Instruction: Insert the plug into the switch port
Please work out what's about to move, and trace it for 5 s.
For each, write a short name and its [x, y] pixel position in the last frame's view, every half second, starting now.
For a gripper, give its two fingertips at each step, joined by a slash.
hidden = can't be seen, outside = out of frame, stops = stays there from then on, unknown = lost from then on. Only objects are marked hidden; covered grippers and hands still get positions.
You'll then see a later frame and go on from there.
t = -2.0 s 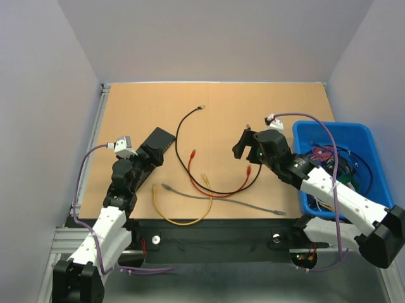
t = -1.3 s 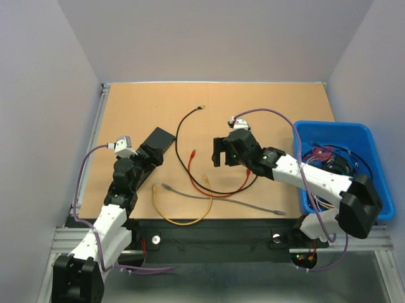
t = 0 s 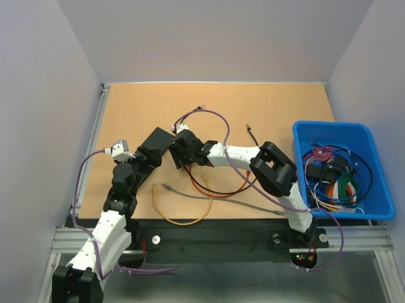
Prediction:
black cable: [216, 155] [225, 157] [252, 167] [252, 167] [254, 168] [255, 170] [249, 180] [245, 188] [243, 190] stops
red cable: [217, 179] [225, 182] [244, 187] [244, 187] [244, 187] [244, 187] [242, 188] stops
grey cable: [223, 200] [223, 200] [223, 200] [223, 200] [223, 200] [225, 200] [231, 202] [236, 203] stops
robot's left gripper: [143, 155]/[158, 149] [145, 155]/[160, 150] [144, 155]/[160, 150] [144, 155]/[160, 150] [145, 157]/[160, 151] [145, 157]/[160, 151] [141, 150]/[157, 146] [157, 149]/[169, 149] [166, 150]/[174, 149] [171, 151]/[176, 150] [177, 151]/[178, 151]
robot's right gripper: [177, 162]/[189, 156] [196, 168]/[196, 168] [218, 165]/[239, 160] [222, 123]/[241, 126] [223, 121]/[236, 123] [222, 120]/[222, 120] [192, 125]/[192, 125] [188, 156]/[188, 156] [181, 162]/[181, 162] [179, 164]/[179, 164] [172, 169]/[183, 158]

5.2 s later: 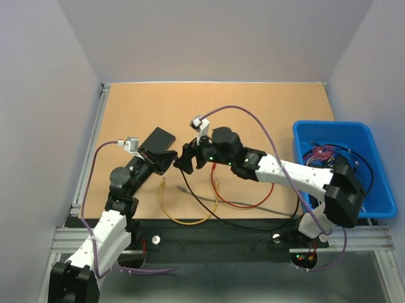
black cable: [240, 189] [239, 187] [239, 188] [239, 188] [239, 188] [239, 188] [240, 187] [242, 184] [240, 178] stops
robot's left gripper: [174, 151]/[176, 151] [174, 153]/[175, 155] [175, 154]/[175, 155] [175, 154]/[175, 155] [174, 153]/[175, 154] [173, 152]/[174, 153] [157, 139]/[168, 140] [131, 133]/[143, 123] [138, 129]/[148, 122] [148, 132]/[156, 127] [149, 133]/[156, 129]
robot's right gripper: [174, 163]/[185, 152] [192, 151]/[193, 146] [189, 166]/[189, 161] [181, 170]/[181, 165] [177, 171]/[177, 168] [176, 168]/[176, 168] [181, 162]/[181, 162] [185, 156]/[186, 156] [182, 150]/[182, 150] [180, 152]/[180, 152] [177, 153]/[178, 153]

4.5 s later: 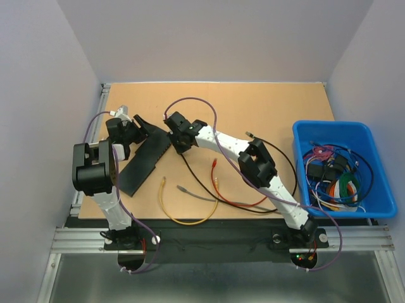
robot's left gripper: [148, 132]/[156, 127] [149, 133]/[156, 129] [147, 135]/[155, 131] [150, 133]/[156, 130] [150, 133]/[157, 130] [153, 132]/[159, 130] [154, 132]/[160, 130] [158, 130]/[163, 129] [164, 128]/[168, 127] [148, 125]/[155, 123] [153, 129]/[159, 126]

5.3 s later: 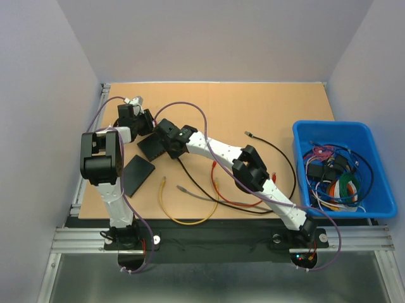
black network switch: [157, 144] [160, 144] [165, 145] [169, 146] [171, 147] [173, 151] stops
black cable: [237, 176] [238, 176] [239, 175] [246, 181] [249, 185] stops
robot's left gripper: [155, 129]/[161, 127] [160, 129]/[165, 128] [164, 130]/[169, 129] [169, 131]/[174, 131] [171, 133]/[176, 131] [174, 137]/[179, 135] [175, 137]/[180, 136] [176, 137]/[180, 136] stops
robot's right gripper: [176, 154]/[177, 154] [177, 155]/[178, 154] [182, 150]/[182, 149] [192, 152]/[192, 151] [202, 156]/[202, 155] [198, 165]/[198, 165] [194, 163]/[195, 162] [195, 162]/[196, 162] stops

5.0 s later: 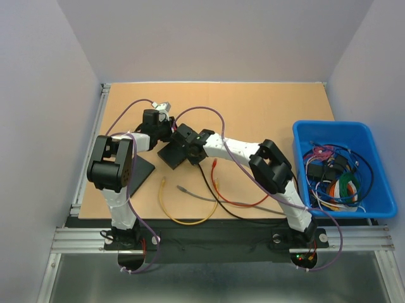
black network switch: [177, 151] [177, 150] [177, 147] [179, 145] [179, 143] [178, 141] [183, 143] stops
robot's left gripper: [179, 136]/[183, 135] [179, 135]/[183, 134] [180, 133]/[184, 132] [179, 131]/[183, 130] [179, 129]/[183, 129] [177, 128]/[182, 127] [181, 128]/[187, 127] [178, 130]/[183, 128] [156, 128]/[168, 124] [143, 136]/[159, 128] [140, 135]/[155, 129]
robot's right gripper: [197, 160]/[197, 160] [196, 158]/[196, 158] [196, 155]/[197, 155] [196, 151]/[197, 150] [194, 150]/[194, 149] [193, 146]/[193, 145] [196, 144]/[198, 142] [195, 132]/[199, 129] [187, 172]/[193, 165] [185, 190]/[191, 182] [186, 195]/[192, 188]

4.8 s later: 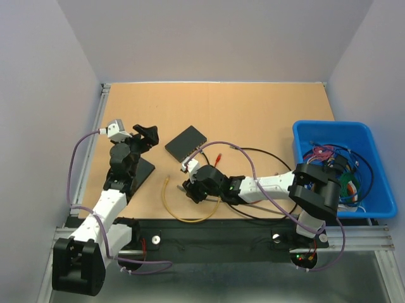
yellow cable: [192, 202] [192, 202] [192, 202] [192, 202] [193, 203] [200, 209] [206, 214] [212, 220] stops
robot's left gripper: [140, 133]/[155, 126] [140, 142]/[155, 136] [137, 149]/[152, 142] [135, 151]/[150, 143] [139, 151]/[152, 144] [161, 142]/[173, 145] [173, 150]/[180, 157] [181, 152]/[186, 157] [184, 143]/[190, 144] [191, 150]/[197, 150] [192, 147]/[198, 147]
robot's right gripper: [186, 194]/[191, 187] [187, 197]/[193, 190] [183, 190]/[187, 186] [184, 186]/[184, 186] [186, 187]/[186, 187] [190, 176]/[190, 176] [198, 157]/[198, 157] [195, 161]/[195, 161] [199, 157]/[199, 157] stops

